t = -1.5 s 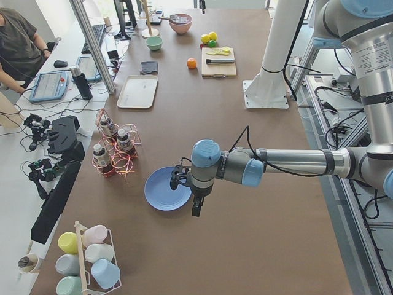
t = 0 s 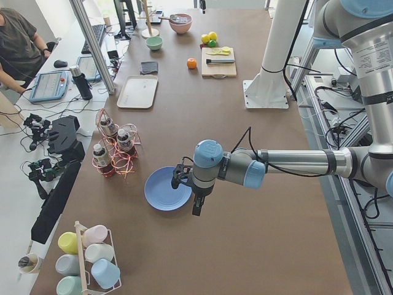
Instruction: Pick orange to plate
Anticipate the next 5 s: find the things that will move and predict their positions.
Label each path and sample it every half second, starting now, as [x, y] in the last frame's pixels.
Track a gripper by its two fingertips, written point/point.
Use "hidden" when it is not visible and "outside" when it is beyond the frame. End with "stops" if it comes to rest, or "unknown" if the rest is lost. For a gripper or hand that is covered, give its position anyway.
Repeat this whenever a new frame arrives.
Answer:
robot's left gripper: [196, 212]/[202, 192] [196, 211]/[201, 190] [194, 203]/[200, 183] [195, 205]/[201, 184] [196, 209]/[201, 188] [198, 210]/[203, 188] [196, 221]/[200, 199] [185, 224]/[189, 202] [172, 223]/[176, 203] [168, 218]/[173, 200] [167, 218]/[171, 201]

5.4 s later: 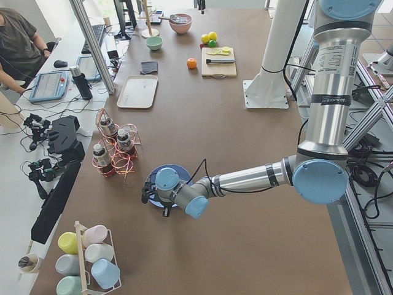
blue plate: [169, 186] [169, 156] [175, 129] [190, 104] [200, 89] stops
robot's left gripper: [168, 211]/[169, 204] [165, 187]/[165, 186] [177, 140]/[177, 139] [198, 106]/[198, 105] [206, 100]/[206, 100] [206, 102]/[206, 101] [206, 102]/[205, 101] [206, 104]/[205, 99] [206, 105]/[203, 95] [203, 102]/[199, 91] [192, 109]/[190, 97]
robot's right gripper: [203, 15]/[200, 11] [200, 14]/[198, 10] [194, 20]/[192, 16] [189, 38]/[188, 33] [191, 52]/[191, 47] [192, 59]/[192, 53] [193, 64]/[192, 57] [192, 66]/[191, 59] [191, 67]/[190, 60] [189, 64]/[189, 59] [190, 75]/[190, 70]

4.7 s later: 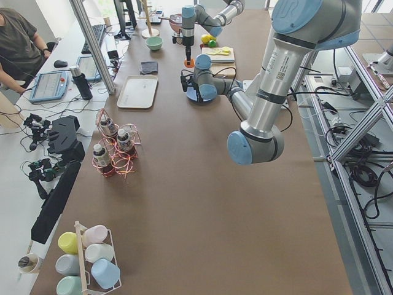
orange: [189, 63] hidden hidden hidden hidden [200, 89] stops
robot's left gripper: [199, 102]/[196, 91] [189, 113]/[187, 101] [187, 117]/[185, 104] [186, 117]/[185, 104] [183, 119]/[181, 105] [177, 144]/[178, 130] [180, 186]/[183, 169] [187, 203]/[188, 184] [182, 200]/[184, 180] [180, 199]/[182, 179] [173, 197]/[176, 177]
robot's right gripper: [188, 65]/[188, 61] [192, 83]/[192, 77] [196, 92]/[196, 86] [197, 93]/[198, 87] [199, 84]/[199, 77] [189, 59]/[188, 52] [191, 33]/[189, 27] [197, 21]/[196, 16] [199, 16]/[198, 11] stops

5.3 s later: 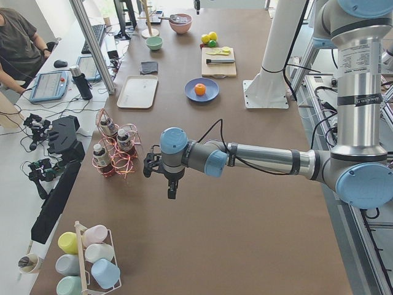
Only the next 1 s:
robot's left gripper: [173, 196]/[176, 176] [174, 197]/[177, 178] [178, 203]/[181, 182]

